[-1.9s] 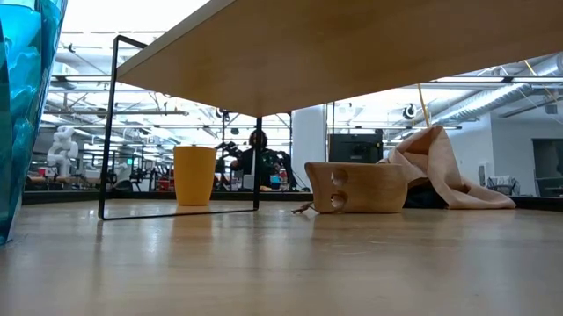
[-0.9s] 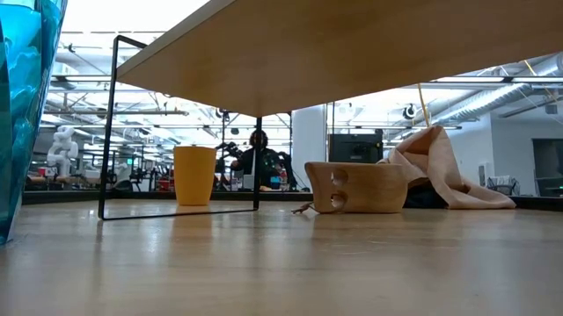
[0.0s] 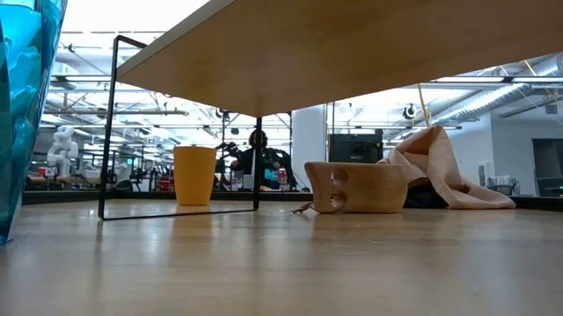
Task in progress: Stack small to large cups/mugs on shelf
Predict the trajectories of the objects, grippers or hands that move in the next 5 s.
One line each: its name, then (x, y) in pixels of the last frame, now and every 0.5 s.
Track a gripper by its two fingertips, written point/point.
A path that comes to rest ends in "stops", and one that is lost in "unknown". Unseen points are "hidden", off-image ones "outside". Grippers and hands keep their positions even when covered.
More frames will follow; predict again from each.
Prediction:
black robot gripper: outside outside outside outside outside outside (156, 25)/(159, 11) (163, 47)/(166, 36) (174, 84)/(177, 77) (186, 120)/(188, 118) (189, 133)/(192, 132)

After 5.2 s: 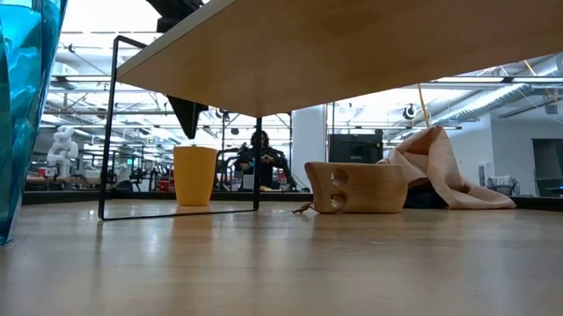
yellow cup: (194, 175) (194, 175) (194, 175) (194, 175) (188, 169) (171, 139) (180, 100) hidden (200, 23) (214, 4) hidden
black robot gripper: (191, 139)/(194, 138) (191, 139)/(194, 138) (190, 142)/(193, 141) (187, 151)/(191, 152) (185, 151)/(188, 151) (168, 119)/(171, 119) (176, 79)/(180, 79) (188, 32)/(191, 33) (193, 5)/(196, 6) outside outside

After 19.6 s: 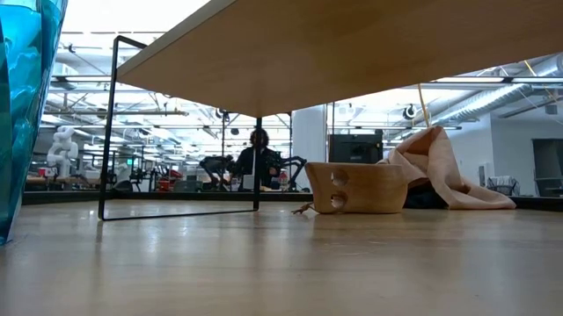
translucent blue cup: (16, 110) (16, 110) (16, 110) (16, 110) (16, 110) (15, 109) (14, 103) (7, 22) hidden hidden hidden
black robot gripper: outside outside outside outside (111, 6)/(35, 4) (104, 20)/(27, 17) (97, 36)/(18, 30) (104, 34)/(22, 13) outside outside outside

